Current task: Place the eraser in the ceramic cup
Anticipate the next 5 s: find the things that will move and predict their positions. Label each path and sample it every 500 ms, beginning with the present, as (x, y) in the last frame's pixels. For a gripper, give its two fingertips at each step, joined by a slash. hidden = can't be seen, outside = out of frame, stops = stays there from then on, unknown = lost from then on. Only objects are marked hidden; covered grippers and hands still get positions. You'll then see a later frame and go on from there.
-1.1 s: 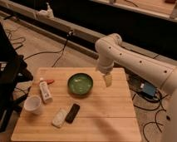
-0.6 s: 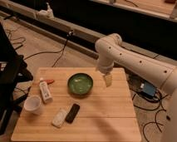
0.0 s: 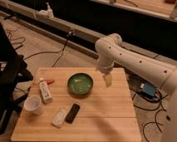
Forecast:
black eraser: (72, 114) (72, 114) (72, 114) (72, 114) (72, 114) (72, 114) (72, 114) (72, 114) (72, 111) (70, 98) (67, 85)
robot's right gripper: (108, 87)/(98, 72) (108, 87)/(98, 72) (104, 87)/(93, 72) (97, 90)/(84, 77) (92, 96)/(76, 85) (89, 101)/(73, 92) (85, 109)/(68, 101) (85, 113)/(71, 105) (81, 110)/(76, 107) (81, 96)/(80, 96) (74, 81)/(73, 80)

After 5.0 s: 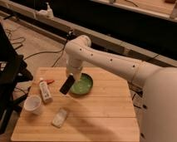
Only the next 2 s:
black eraser: (67, 85) (50, 83) (41, 88) (37, 91) (34, 95)
robot's right gripper: (74, 81)/(73, 80) (57, 77)/(56, 77) (47, 81)/(46, 81) (43, 85)/(41, 84) (45, 90)/(31, 86)

